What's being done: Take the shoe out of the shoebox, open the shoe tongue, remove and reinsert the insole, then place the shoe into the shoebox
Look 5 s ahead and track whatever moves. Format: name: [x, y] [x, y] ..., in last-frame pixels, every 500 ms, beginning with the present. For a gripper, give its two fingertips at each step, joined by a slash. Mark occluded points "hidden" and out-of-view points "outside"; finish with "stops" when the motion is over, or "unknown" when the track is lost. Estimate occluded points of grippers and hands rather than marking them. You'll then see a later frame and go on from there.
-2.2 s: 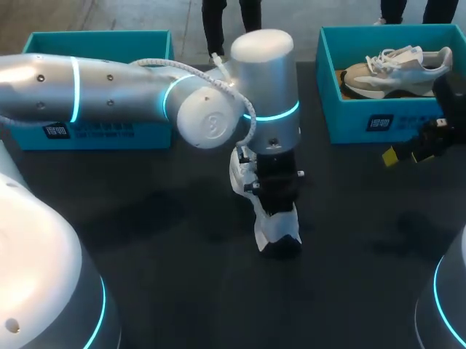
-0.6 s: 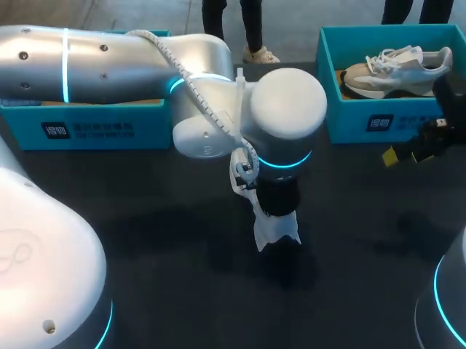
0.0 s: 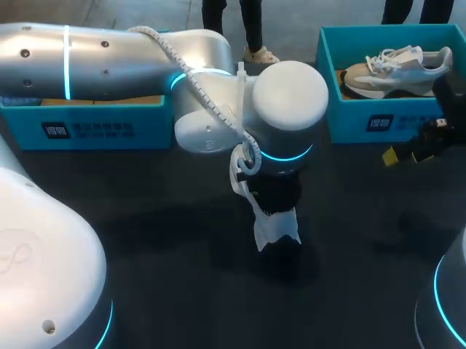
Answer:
robot's left gripper: [279, 185]/[259, 189] [284, 183]/[247, 191] [283, 172]/[246, 179] [285, 155]/[246, 162] [272, 132]/[235, 141] [266, 134]/[247, 137] [268, 145]/[253, 147] [269, 161]/[254, 163] [268, 165]/[253, 167] [266, 162]/[252, 163] [267, 174]/[255, 174]

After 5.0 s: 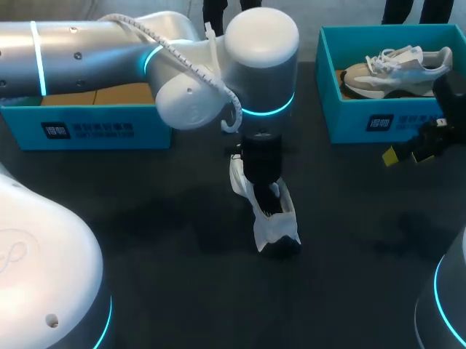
robot's left gripper: [267, 174]/[255, 174] [270, 174]/[257, 175] [272, 183]/[259, 183] [273, 179]/[261, 179] [277, 182]/[264, 183] [274, 186]/[261, 187] [270, 174]/[255, 181] [278, 166]/[246, 186] [278, 166]/[246, 186] [280, 175]/[252, 199] [281, 190]/[270, 226]

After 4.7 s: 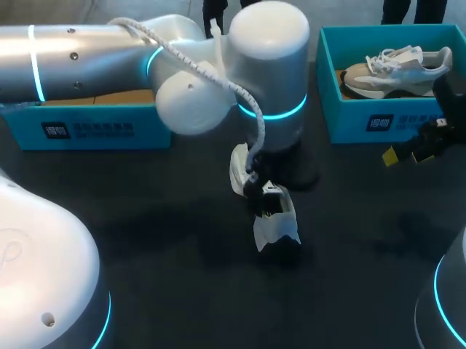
white sneaker with black heel: [265, 201] [265, 201] [265, 201] [265, 201] [264, 201] [264, 201] [259, 198] [256, 174] [256, 137] [258, 122] [258, 120]
robot's left gripper: [284, 184]/[262, 214] [275, 197]/[271, 234] [272, 208]/[274, 246] [275, 218]/[281, 255] [279, 224]/[286, 260] [277, 237]/[281, 250] [274, 244]/[276, 250] [273, 224]/[275, 230] [271, 191]/[272, 198] [273, 178]/[274, 184] [274, 178]/[274, 184]

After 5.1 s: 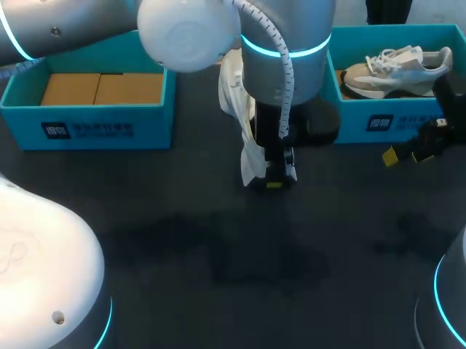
white sneaker with black heel: [258, 120] [230, 109] [201, 98] [170, 86] [136, 74] [102, 62] [75, 50] [53, 39] [46, 39] [46, 39] [37, 31]
robot's left gripper: [273, 178]/[274, 184] [256, 169]/[256, 175] [212, 149]/[212, 155] [166, 132]/[164, 137] [124, 116]/[122, 121] [94, 99]/[93, 104] [69, 81]/[69, 86] [50, 71]/[50, 75] [44, 69]/[44, 73] [45, 68]/[44, 72] [18, 62]/[14, 66]

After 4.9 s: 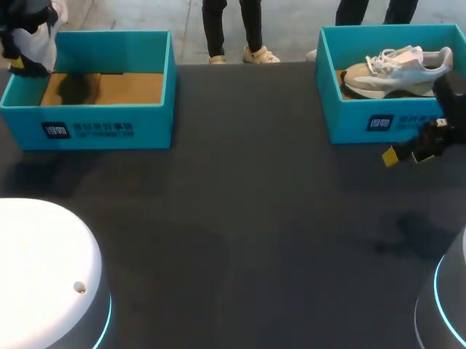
white sneaker with black heel: [35, 31] [47, 31] [63, 35] [66, 44] [69, 51] [75, 56] [82, 60] [89, 64] [93, 69] [95, 75] [98, 82]
robot's left gripper: [21, 61]/[18, 65] [9, 56]/[3, 59] [3, 50]/outside outside [4, 56]/outside [8, 57]/[2, 56] [20, 61]/[13, 60] [32, 65]/[26, 64] [40, 72]/[34, 72] [45, 82]/[39, 81] [45, 87]/[39, 87]

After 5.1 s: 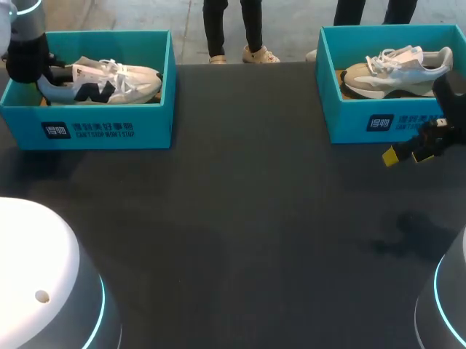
white sneaker with black heel: [98, 83] [95, 81] [93, 80] [92, 82] [92, 88] [95, 94] [99, 101] stops
robot's left gripper: [45, 88]/[39, 87] [41, 88]/[35, 87] [38, 87]/[32, 86] [36, 90]/[30, 90] [37, 97]/[31, 97] [40, 105]/[34, 105] [44, 110]/[38, 110] [46, 113]/[40, 112] [48, 115]/[39, 114] [52, 108]/[36, 106] [45, 92]/[29, 91]

